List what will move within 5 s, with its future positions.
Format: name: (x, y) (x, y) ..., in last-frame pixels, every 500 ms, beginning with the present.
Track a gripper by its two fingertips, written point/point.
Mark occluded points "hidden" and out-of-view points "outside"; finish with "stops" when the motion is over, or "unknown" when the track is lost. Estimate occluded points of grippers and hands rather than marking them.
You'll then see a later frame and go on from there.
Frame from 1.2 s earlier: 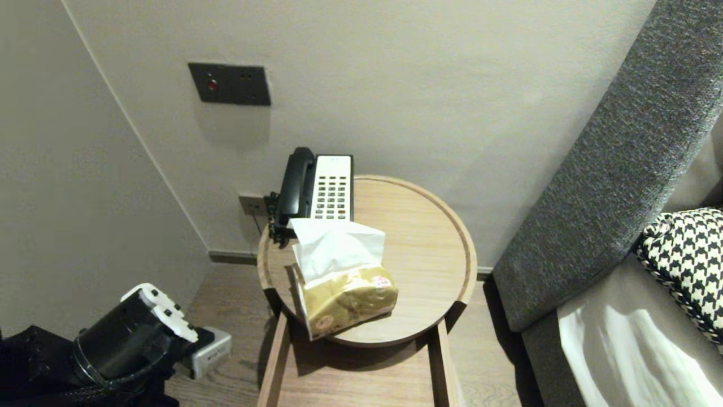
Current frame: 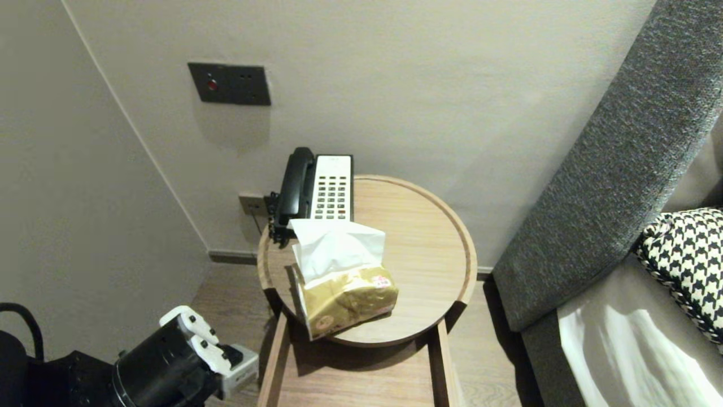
round wooden nightstand drawer: (360, 375) (361, 373) (361, 370) (361, 362) (362, 350) (363, 337) (364, 324) (364, 315) (364, 309) stops
robot's left gripper: outside outside outside outside (280, 399)/(281, 400) (274, 363)/(275, 363) (277, 340)/(278, 340) (279, 334)/(280, 334) (277, 323)/(279, 323) (278, 318)/(279, 318) (247, 322)/(248, 322)

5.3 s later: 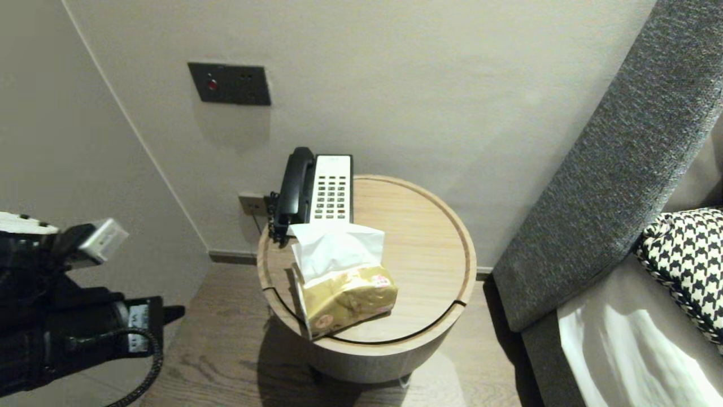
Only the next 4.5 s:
robot's left gripper: (184, 312)/(185, 311) (46, 351)/(48, 350) outside outside outside outside stops

